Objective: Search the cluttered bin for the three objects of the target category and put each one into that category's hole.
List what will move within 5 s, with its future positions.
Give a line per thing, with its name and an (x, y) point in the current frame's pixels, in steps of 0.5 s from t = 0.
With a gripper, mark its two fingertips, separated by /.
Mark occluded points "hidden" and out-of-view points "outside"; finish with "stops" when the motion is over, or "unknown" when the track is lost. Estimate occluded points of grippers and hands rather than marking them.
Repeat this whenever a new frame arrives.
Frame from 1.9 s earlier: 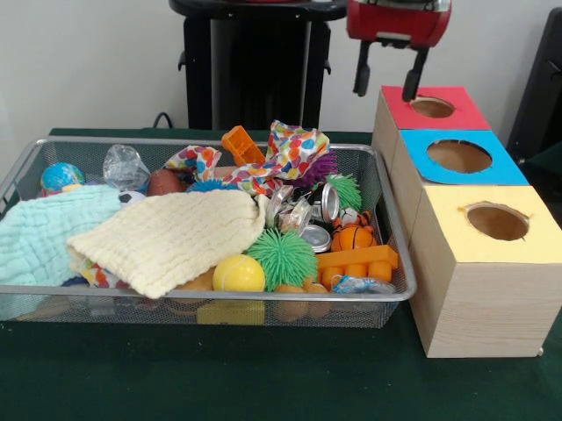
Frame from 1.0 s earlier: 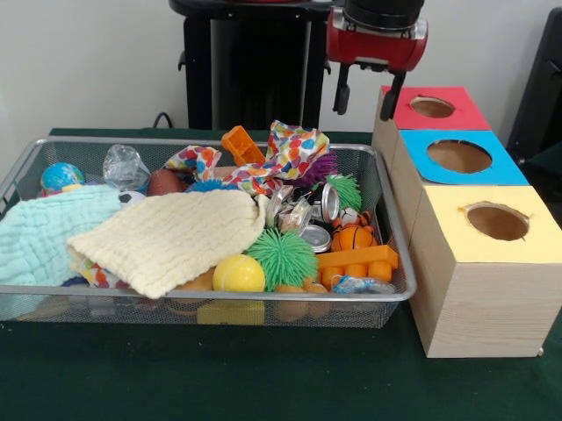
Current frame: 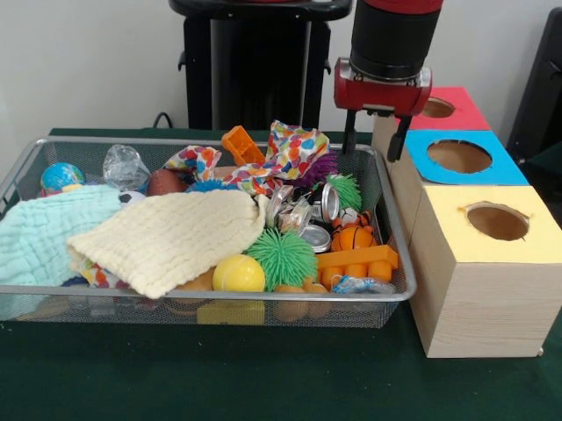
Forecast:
robot gripper: (348, 153)/(393, 160) (345, 179)/(390, 186) (349, 196)/(395, 203) (361, 215)/(409, 222) (366, 235)/(416, 241) (344, 253)/(396, 260) (332, 262)/(384, 269) (331, 265)/(382, 272) (333, 271)/(384, 278) (333, 282)/(382, 288) (333, 284)/(382, 290)

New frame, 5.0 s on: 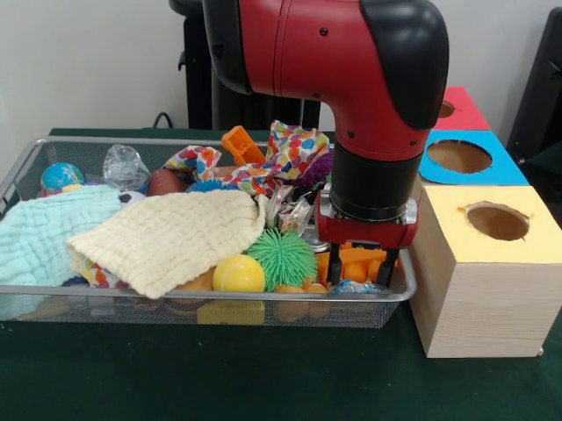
crushed clear plastic bottle with blue label: (357, 295) (357, 295) (356, 296) (355, 298) (355, 299) (355, 299) (355, 299) (355, 299) (359, 291) (366, 274) (351, 285)
robot gripper: (333, 284)/(382, 290) (332, 285)/(382, 291) (331, 287)/(381, 293) (330, 290)/(379, 294) (328, 292)/(378, 295) (328, 292)/(378, 295) (328, 292)/(378, 295) (329, 291)/(376, 294) (340, 276)/(367, 277) (359, 242)/(375, 244) (369, 223)/(385, 225)

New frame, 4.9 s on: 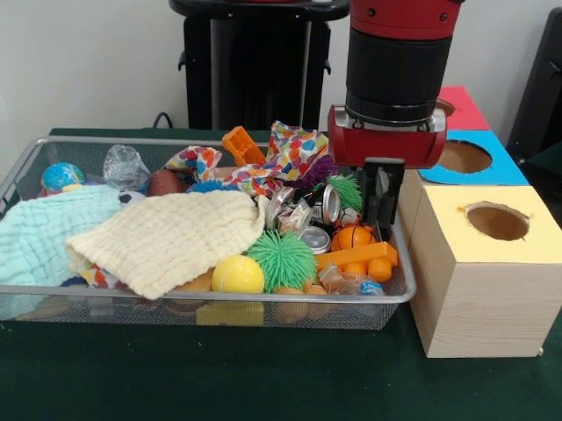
robot gripper: (369, 225)/(385, 227) (371, 218)/(386, 220) (364, 233)/(380, 235) (346, 257)/(361, 259) (307, 264)/(350, 268) (300, 267)/(350, 271) (311, 275)/(361, 277) (326, 282)/(376, 282) (343, 283)/(390, 275) (344, 288)/(388, 275) (334, 293)/(378, 279)

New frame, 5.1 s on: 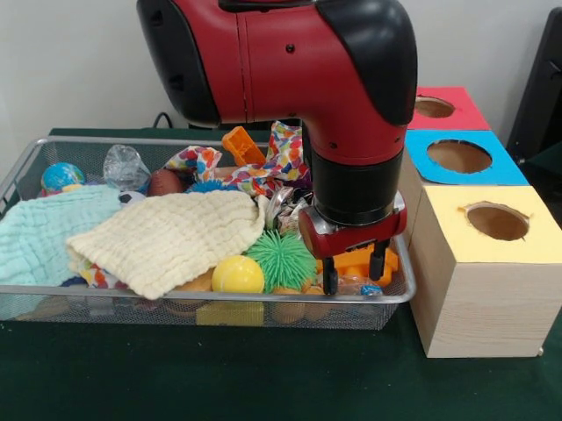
crushed clear plastic bottle with blue label: (350, 289) (350, 289) (350, 289) (349, 289) (346, 289) (345, 275) (358, 218) (403, 155) (430, 101) (418, 98) (424, 103)
robot gripper: (331, 294)/(375, 280) (329, 296)/(373, 281) (336, 301)/(380, 286) (340, 307)/(381, 291) (346, 308)/(376, 296) (347, 291)/(376, 278) (364, 242)/(395, 231) (412, 177)/(445, 169) (440, 123)/(474, 117) (424, 119)/(454, 115) (429, 122)/(457, 118)

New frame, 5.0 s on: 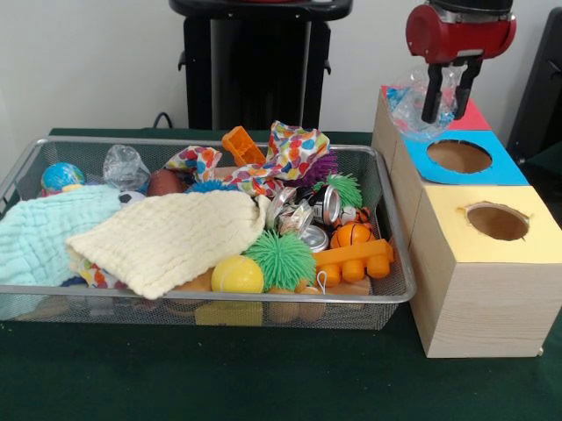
crushed clear plastic bottle with blue label: (424, 103) (442, 102) (447, 103) (446, 104) (445, 109) (446, 113) (450, 112) (454, 111) (456, 131) stops
robot gripper: (429, 122)/(457, 118) (446, 120)/(474, 118) (451, 120)/(481, 119) (450, 121)/(480, 120) (448, 125)/(477, 125) (449, 128)/(477, 128) (452, 128)/(480, 127) (455, 125)/(483, 125) (464, 123)/(479, 124) (471, 122)/(484, 123) (472, 117)/(485, 117)

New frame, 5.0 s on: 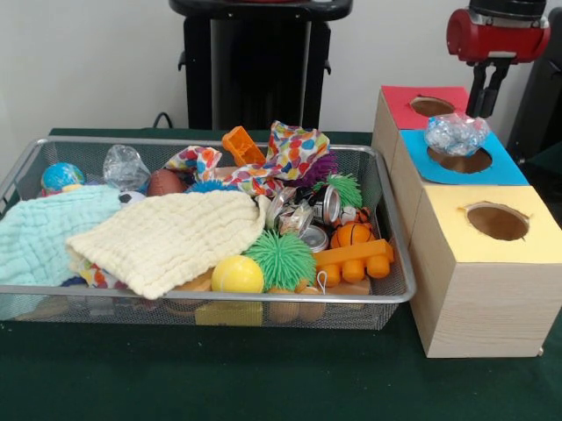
robot gripper: (472, 117)/(485, 117) (439, 120)/(451, 121) (410, 136)/(422, 138) (404, 132)/(417, 134) (404, 119)/(416, 120) (414, 101)/(426, 102) (424, 94)/(436, 95) (422, 98)/(434, 99) (417, 111)/(429, 112) (432, 112)/(443, 114) (433, 113)/(444, 115)

